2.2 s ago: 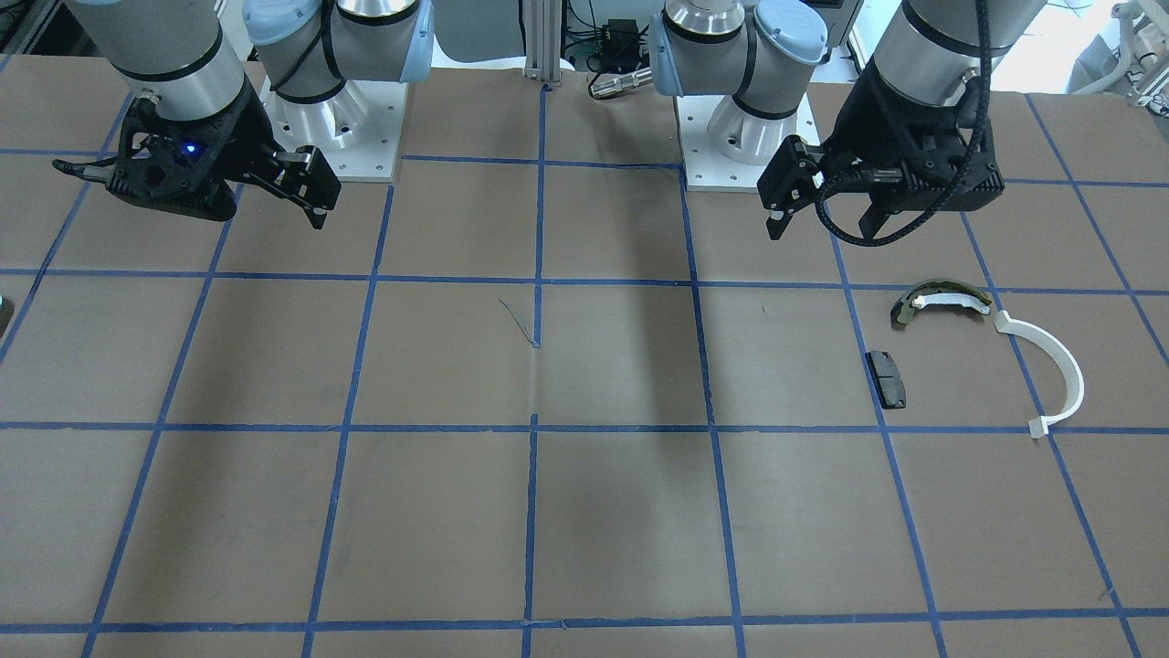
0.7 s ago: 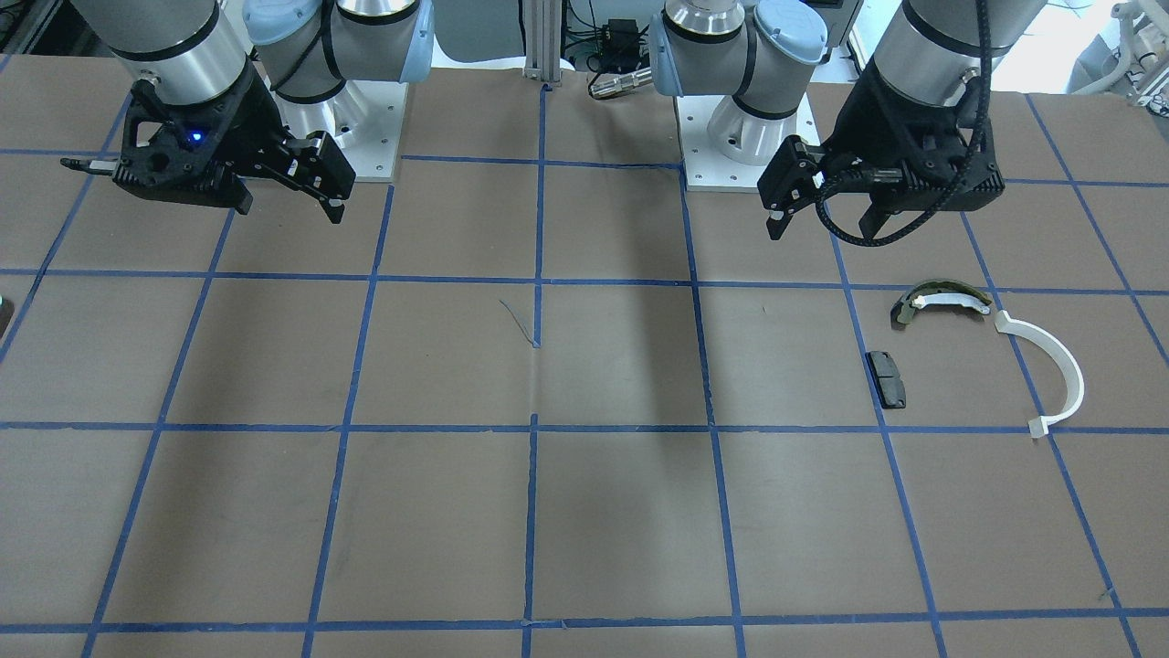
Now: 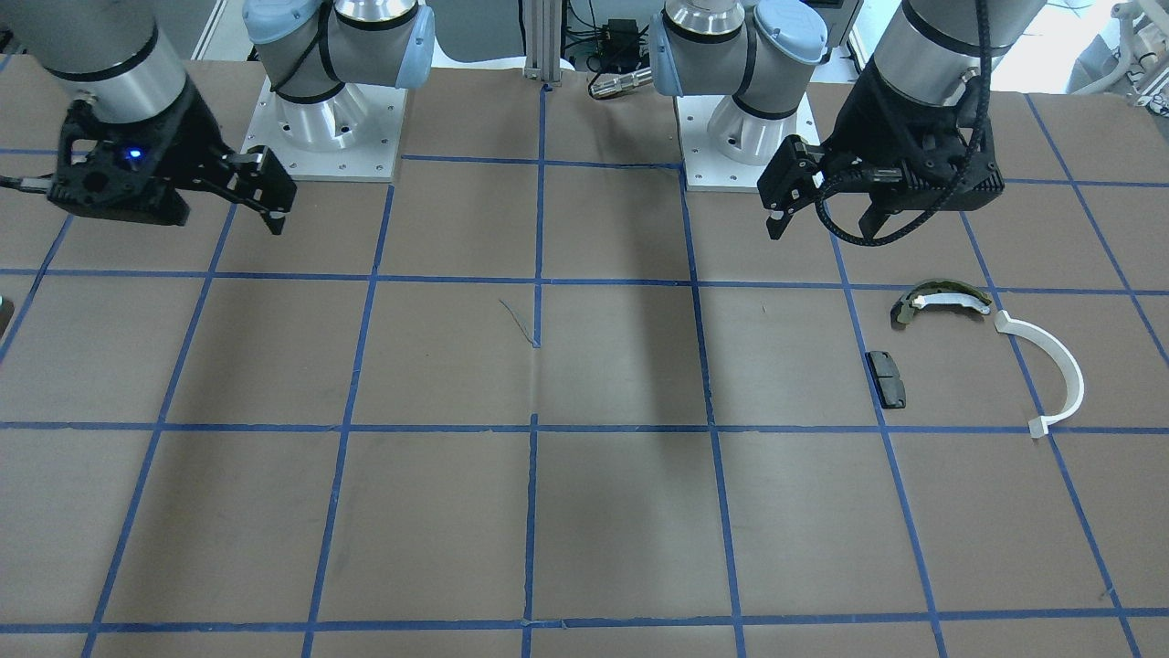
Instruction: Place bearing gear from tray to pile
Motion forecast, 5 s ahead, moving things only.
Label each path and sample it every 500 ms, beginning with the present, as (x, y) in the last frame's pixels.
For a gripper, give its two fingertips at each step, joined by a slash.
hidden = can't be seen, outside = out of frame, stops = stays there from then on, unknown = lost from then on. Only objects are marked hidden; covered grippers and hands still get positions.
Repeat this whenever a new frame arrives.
robot's right gripper: (276, 228)/(189, 219) (126, 258)/(39, 251) outside outside outside outside outside outside outside outside (147, 403)/(135, 403)

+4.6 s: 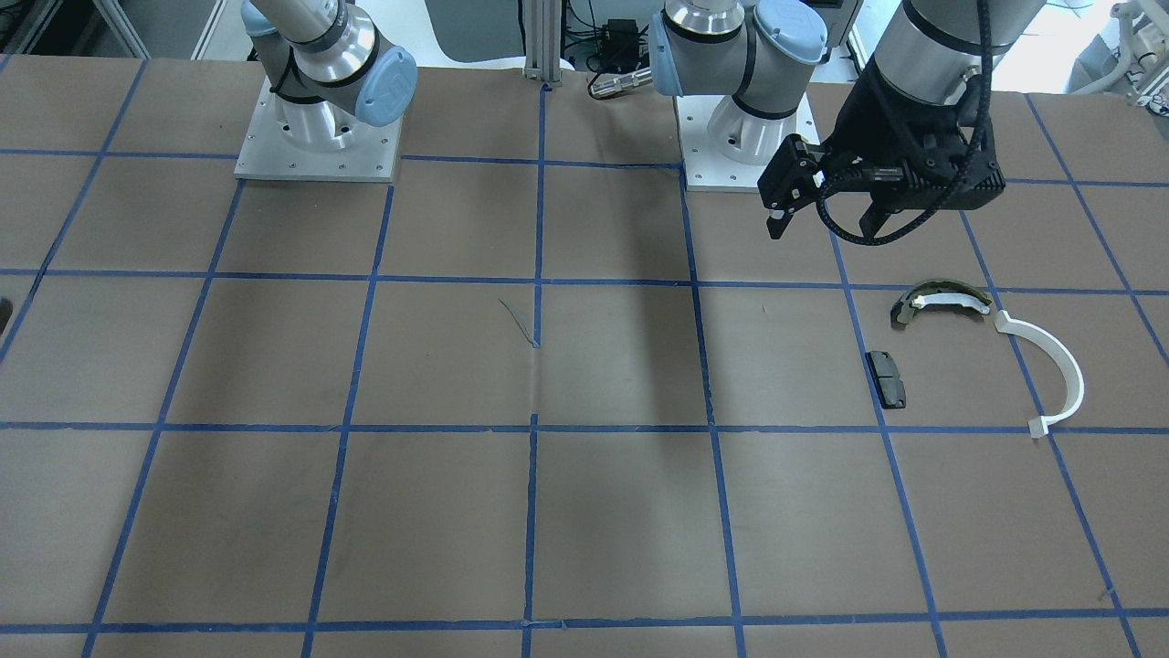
robot's left gripper: (859, 233)/(775, 233) (859, 233)/(775, 233) (859, 233)/(775, 234) (859, 233)/(775, 234) (859, 234)/(775, 234) (859, 234)/(775, 234) (858, 236)/(774, 236) (815, 321)/(742, 324) (757, 382)/(690, 387) (683, 397)/(617, 399) (645, 369)/(585, 369)
robot's right gripper: outside (184, 404)/(172, 405) (420, 389)/(409, 389) (560, 367)/(551, 367) (590, 364)/(580, 364) (587, 376)/(529, 372) (432, 401)/(360, 397) (240, 386)/(160, 402) (82, 358)/outside outside outside

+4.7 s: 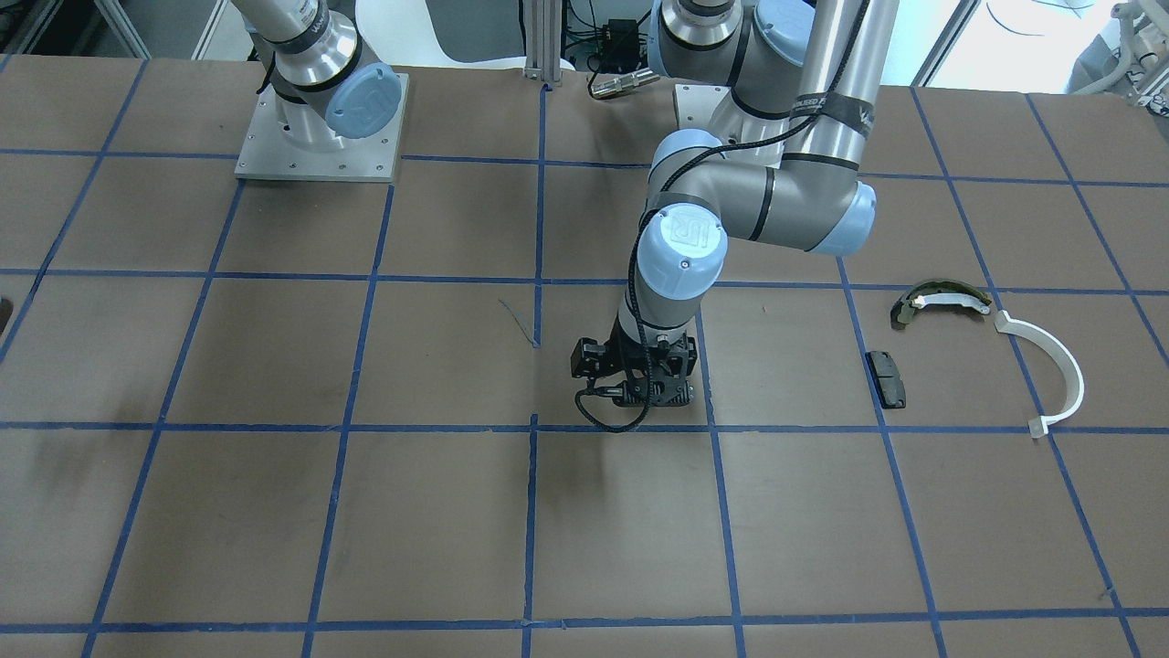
small black bearing gear: hidden hidden hidden hidden hidden hidden hidden hidden hidden (136, 420) (332, 435)
robot's left gripper: (656, 384)/(593, 385) (643, 365)/(584, 366) (634, 370)/(575, 373) (623, 371)/(585, 374) (618, 374)/(598, 375) (664, 379)/(644, 380) (775, 382)/(754, 383) (896, 376)/(875, 377) (953, 365)/(933, 365) (936, 364)/(916, 363) (945, 369)/(926, 368)
robot's right gripper: outside outside outside outside outside outside outside outside outside (147, 417)/(135, 436) (345, 422)/(335, 440)

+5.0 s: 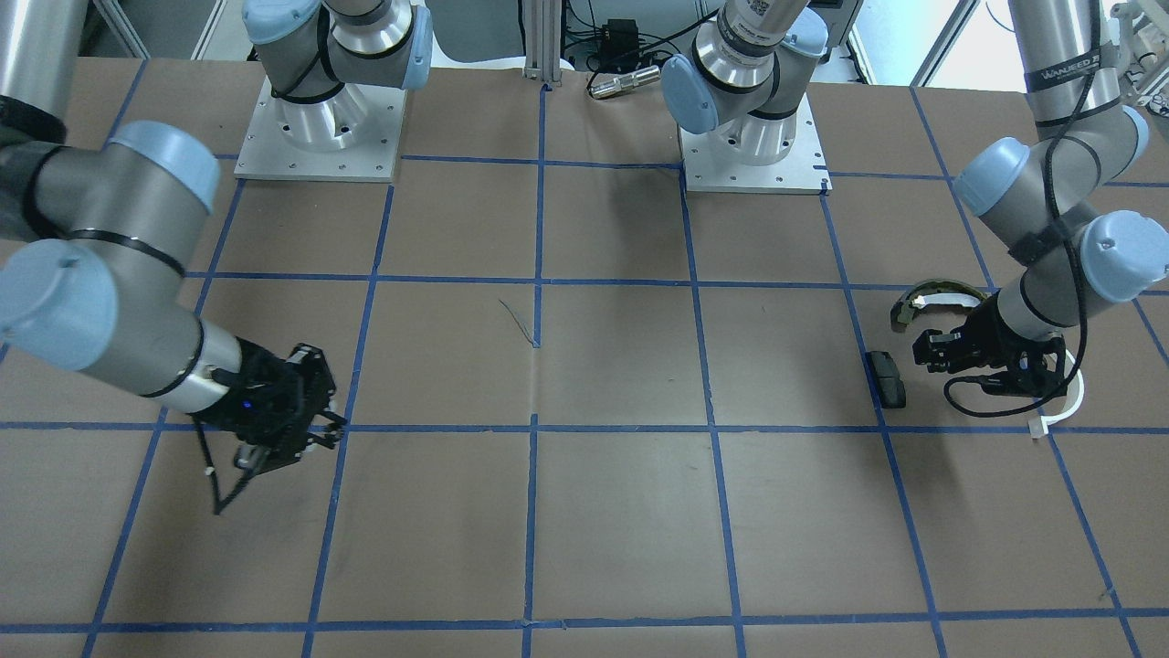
small black bearing gear: (332, 435) hidden hidden hidden hidden hidden (588, 367) hidden hidden hidden hidden
robot's left gripper: (944, 369)/(925, 368) (971, 372)/(931, 370) (976, 370)/(916, 369) (939, 368)/(879, 373) (903, 367)/(842, 373) (852, 366)/(789, 374) (736, 353)/(674, 367) (653, 345)/(593, 359) (626, 352)/(568, 363) (622, 360)/(567, 371) (604, 368)/(582, 374)
robot's right gripper: (342, 422)/(331, 440) (504, 398)/(497, 415) (571, 369)/(565, 384) (605, 351)/(600, 366) (606, 345)/(592, 387) (511, 368)/(459, 419) (391, 331)/(313, 357) (340, 252)/(255, 255) (329, 233)/(244, 228) (329, 230)/(244, 227) (317, 233)/(231, 224)

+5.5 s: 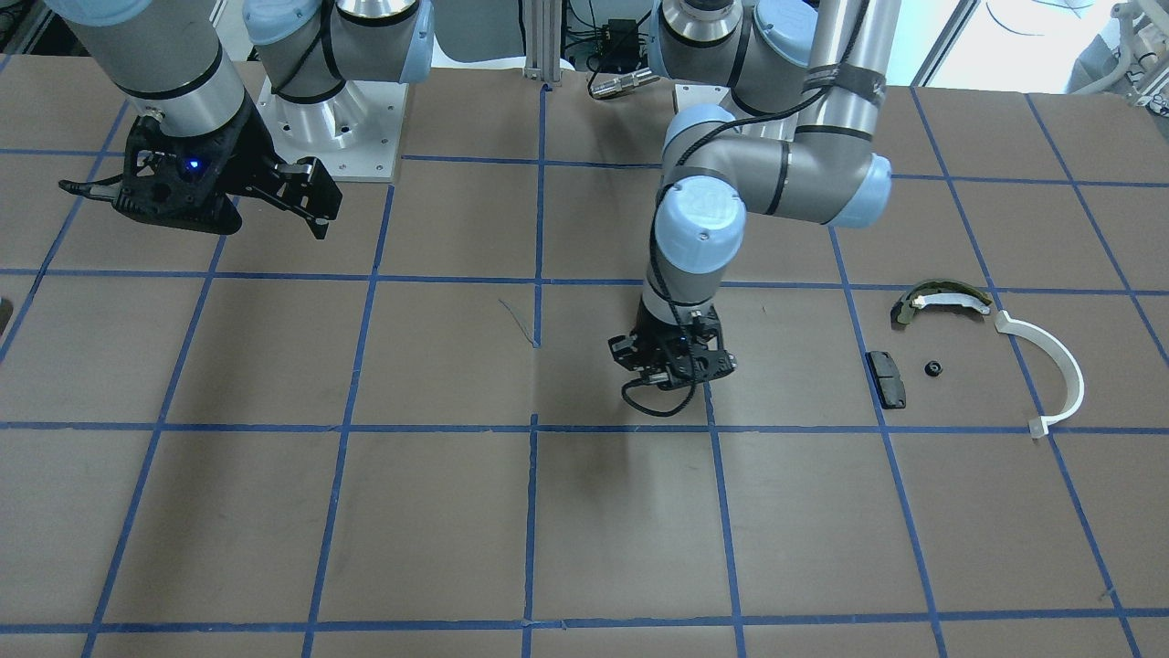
robot's left gripper: (656, 368)/(641, 372) (788, 357)/(772, 359) (920, 346)/(904, 346) (977, 346)/(962, 344) (976, 352)/(961, 350) (971, 363)/(956, 362) (1005, 360)/(947, 356) (972, 344)/(908, 346) (884, 293)/(811, 305) (815, 249)/(737, 258) (774, 236)/(694, 240)

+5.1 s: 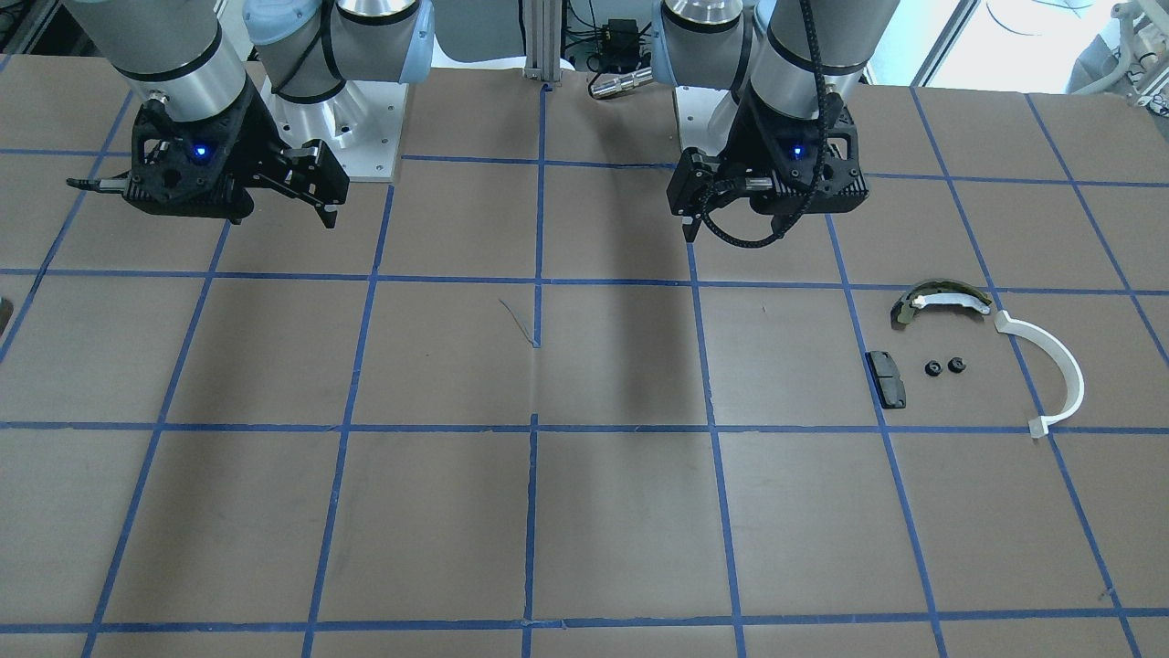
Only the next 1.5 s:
robot's left gripper: (772, 234)/(692, 237) (789, 236)/(706, 235) (805, 242)/(718, 239) (806, 243)/(719, 239)

